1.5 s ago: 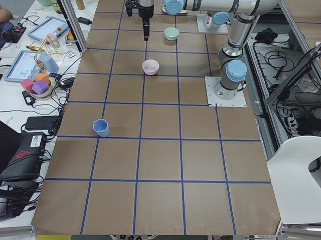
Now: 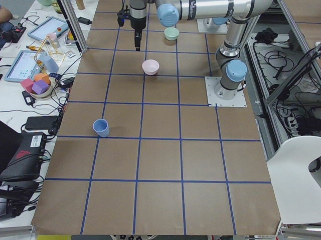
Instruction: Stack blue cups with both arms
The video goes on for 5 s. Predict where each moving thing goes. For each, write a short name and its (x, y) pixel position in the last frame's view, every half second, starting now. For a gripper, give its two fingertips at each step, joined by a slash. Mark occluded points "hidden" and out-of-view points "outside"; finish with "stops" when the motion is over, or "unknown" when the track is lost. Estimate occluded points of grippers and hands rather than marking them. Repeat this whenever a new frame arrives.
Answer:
blue cup: (101, 128) (101, 128) (101, 128) (101, 128) (101, 128) (101, 128) (103, 105) (104, 82) (112, 62) (121, 45) (120, 41)
blue cup: hidden hidden (142, 8) (142, 8) (142, 8) (142, 8) (142, 8) (142, 8) (143, 6) (145, 3) (145, 4)
robot's left gripper: (138, 52)/(139, 41) (120, 90)/(124, 78) (110, 121)/(116, 108) (105, 126)/(111, 114) (103, 126)/(108, 116) (104, 124)/(106, 120) (103, 109)/(103, 109) (106, 77)/(106, 76) (115, 51)/(115, 50) (122, 39)/(122, 38) (121, 36)/(122, 35)
robot's right gripper: outside outside outside outside outside outside (142, 1)/outside (143, 5)/(143, 0) (142, 7)/(143, 4) (142, 6)/(142, 6) (141, 1)/(141, 1)

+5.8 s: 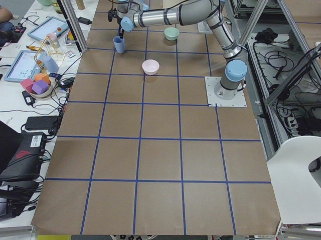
blue cup: (143, 5) (137, 2) (129, 8) (121, 15) (118, 23) (118, 31) (118, 33) (118, 35) (119, 38) stops
robot's left gripper: (121, 39)/(122, 36) (123, 27)/(124, 18) (136, 24)/(136, 15) (149, 32)/(148, 23) (145, 39)/(145, 30) stops
robot's right gripper: outside outside outside (124, 9)/(124, 9) (120, 22)/(120, 21) (120, 28)/(120, 28) (120, 30)/(120, 29) (121, 32)/(121, 31) (122, 34)/(122, 34) (121, 35)/(122, 34) (117, 26)/(120, 21)

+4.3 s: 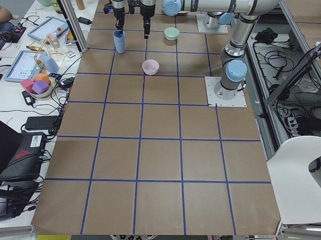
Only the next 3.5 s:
robot's right gripper: (122, 35)/(122, 34) (118, 31)/(120, 28) (123, 12)/(125, 5) outside outside outside stops

